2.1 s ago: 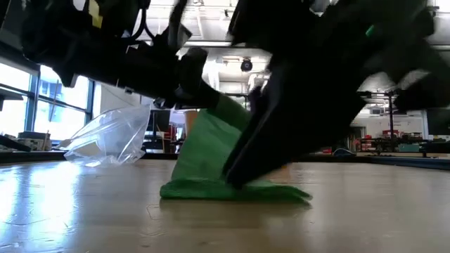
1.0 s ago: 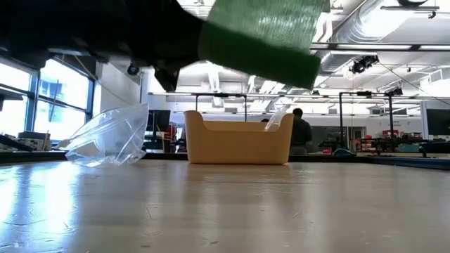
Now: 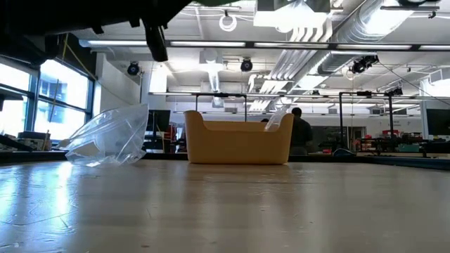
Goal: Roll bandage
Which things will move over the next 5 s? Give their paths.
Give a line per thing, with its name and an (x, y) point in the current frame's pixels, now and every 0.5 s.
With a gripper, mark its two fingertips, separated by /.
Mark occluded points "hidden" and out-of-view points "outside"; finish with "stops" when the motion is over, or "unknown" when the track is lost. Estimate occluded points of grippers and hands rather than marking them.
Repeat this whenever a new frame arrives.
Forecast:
green bandage: (225, 1) (240, 4) (301, 61) (314, 48) (291, 16) hidden (309, 37) (328, 16) hidden (313, 11) (335, 7)
robot's left gripper: outside (217, 1)/(217, 0) outside outside (248, 18)/(249, 18) outside outside outside outside outside outside
robot's right gripper: outside outside (337, 117)/(337, 117) (449, 176)/(449, 176) outside outside (308, 44)/(308, 44) (306, 104)/(306, 103) outside outside outside

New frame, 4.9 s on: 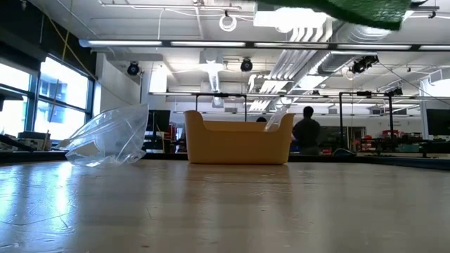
green bandage: (345, 6) (295, 14) (299, 8) (337, 5) (288, 104) (247, 179) (247, 179) (247, 179) (247, 179) (247, 188) (246, 160)
robot's left gripper: outside outside outside outside outside outside outside (276, 88)/(277, 87) (238, 46)/(238, 45) (161, 43)/(160, 43) (162, 46)/(162, 45)
robot's right gripper: outside outside outside outside outside outside outside outside outside/(273, 25) (195, 85)/(208, 110) (194, 122)/(194, 123)

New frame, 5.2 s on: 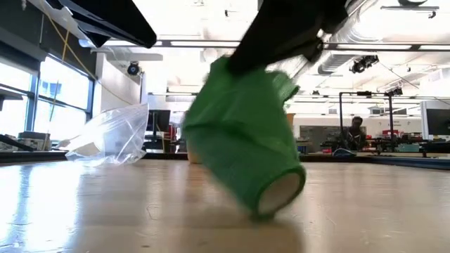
green bandage: (246, 137) (292, 102) (320, 149) (332, 167) (332, 167) (316, 164) (309, 166) (313, 167) (310, 166) (319, 149) (335, 91)
robot's left gripper: (156, 42)/(156, 41) (157, 40)/(157, 39) (158, 48)/(158, 47) (173, 92)/(172, 91) (232, 163)/(234, 159) (269, 176)/(273, 172) (237, 185)/(237, 184) (256, 163)/(260, 167) (245, 176)/(247, 182) (266, 156)/(269, 159) (296, 94)/(299, 86)
robot's right gripper: (229, 72)/(229, 72) (261, 18)/(261, 18) (273, 120)/(272, 120) (324, 77)/(322, 82) outside (374, 158)/(380, 172) (399, 175)/(399, 178) (361, 178)/(364, 180) (353, 185)/(361, 188) (349, 173)/(350, 173) (424, 67)/(424, 67)

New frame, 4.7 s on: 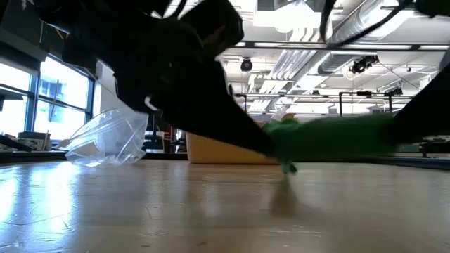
green bandage: (327, 139) (341, 60) (302, 18) (285, 14) (269, 11) (252, 7) (258, 6) (255, 5) (257, 11) (250, 58) (236, 116)
robot's left gripper: (270, 148)/(273, 150) (304, 61)/(312, 47) (247, 39)/(249, 31) outside outside outside outside outside outside (244, 71)/(244, 71) (245, 77)/(245, 77)
robot's right gripper: (373, 142)/(373, 142) (440, 23)/(440, 23) outside outside outside outside outside outside outside outside outside

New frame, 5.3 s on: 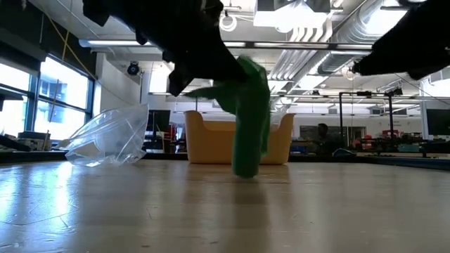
green bandage: (246, 112) (262, 108) (274, 98) (282, 86) (304, 73) (327, 60) (353, 43) (380, 26) (398, 13) (386, 14) (392, 15)
robot's left gripper: (246, 76)/(246, 76) (262, 67)/(262, 67) (265, 60)/(265, 60) (270, 42)/(270, 42) (279, 15)/(279, 15) (249, 65)/(249, 65) (229, 30)/(228, 26) (236, 47)/(225, 19) outside outside outside
robot's right gripper: (374, 52)/(360, 68) (317, 92)/(304, 97) (305, 107)/(302, 105) (269, 105)/(274, 103) (253, 89)/(258, 91) (351, 30)/(348, 34) outside outside outside outside outside

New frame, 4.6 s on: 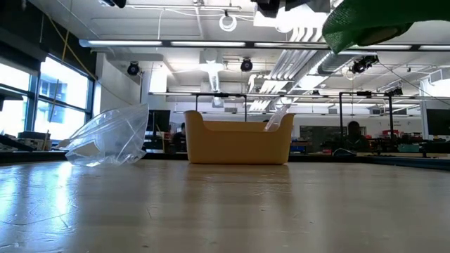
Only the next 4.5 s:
green bandage: (383, 14) (394, 15) (390, 53) (392, 67) (355, 48) (337, 58) (349, 70) (357, 63) (363, 52) (375, 37)
robot's left gripper: outside outside outside outside (243, 59)/(241, 62) outside outside (393, 19)/(406, 34) (380, 66)/(397, 87) (376, 56)/(385, 65)
robot's right gripper: outside outside (366, 90)/(366, 92) (355, 90)/(356, 91) outside outside (334, 2)/(334, 4) (334, 2)/(334, 4) outside outside

